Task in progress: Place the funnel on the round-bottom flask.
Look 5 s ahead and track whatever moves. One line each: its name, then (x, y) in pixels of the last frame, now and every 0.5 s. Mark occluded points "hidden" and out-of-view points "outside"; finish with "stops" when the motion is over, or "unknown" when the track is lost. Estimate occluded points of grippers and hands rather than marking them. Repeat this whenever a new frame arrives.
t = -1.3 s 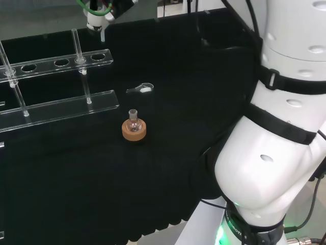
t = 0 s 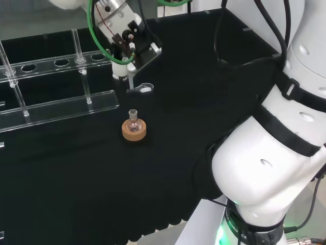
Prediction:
translucent plastic funnel: (131, 69) (131, 83) (131, 89) (130, 91) (131, 92) (133, 94) (134, 97) (134, 100) (133, 102) stops
robot's hand: (126, 64) (127, 78) (126, 84) (125, 86) (126, 88) (129, 89) (129, 92) (127, 95) (127, 99) stops

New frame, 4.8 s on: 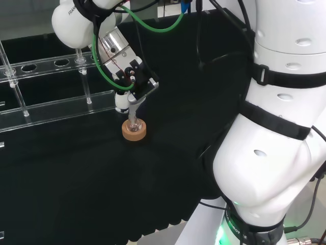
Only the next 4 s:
robot's hand: (128, 101) (129, 101) (129, 101) (127, 102) (128, 102) (129, 101) (125, 100) (118, 90) (118, 79)

